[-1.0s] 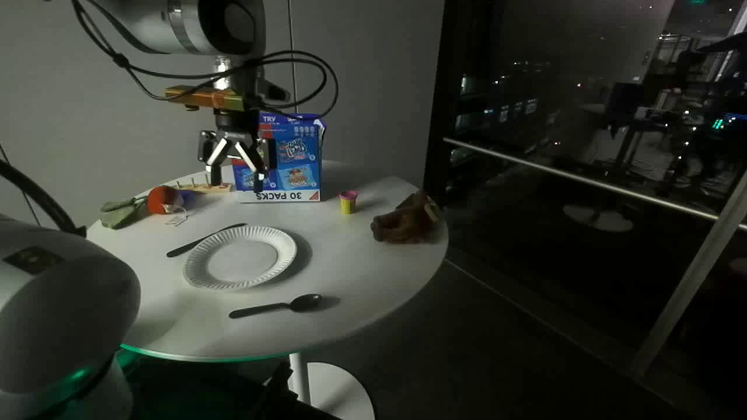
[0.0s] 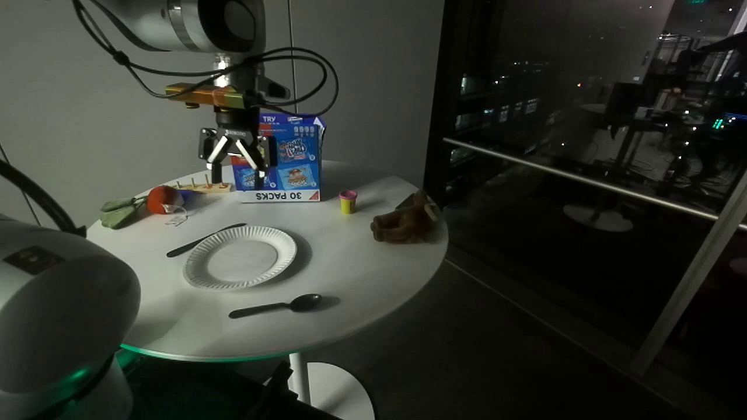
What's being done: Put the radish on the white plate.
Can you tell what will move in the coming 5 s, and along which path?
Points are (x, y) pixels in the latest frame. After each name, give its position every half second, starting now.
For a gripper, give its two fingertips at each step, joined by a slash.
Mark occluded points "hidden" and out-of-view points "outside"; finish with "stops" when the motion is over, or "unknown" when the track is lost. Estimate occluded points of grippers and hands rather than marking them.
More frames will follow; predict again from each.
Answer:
red plush radish with green leaves: (146, 205) (146, 205) (146, 205) (146, 205) (146, 205) (145, 206) (142, 207) (145, 205) (152, 200) (159, 195) (185, 201)
gripper: (259, 189)/(220, 184) (257, 193)/(217, 187) (218, 215)/(177, 211) (176, 199)/(135, 200) (175, 206)/(137, 211) (165, 188)/(129, 196) (167, 212)/(149, 216) (162, 217)/(161, 217) (203, 192)/(201, 193) (196, 180)/(194, 181) (145, 193)/(143, 193)

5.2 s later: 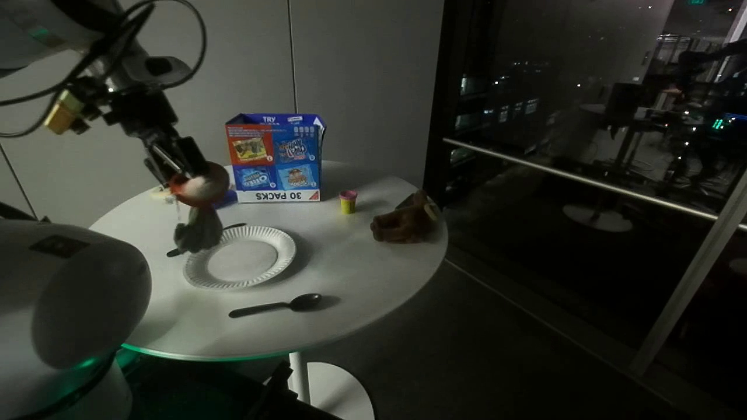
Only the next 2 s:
red plush radish with green leaves: (200, 205) (243, 220) (245, 227) (239, 239) (240, 237)
gripper: (199, 200)/(198, 200) (245, 220)/(243, 220) (244, 227)/(240, 226) (254, 232)/(231, 226) (255, 213)/(221, 206)

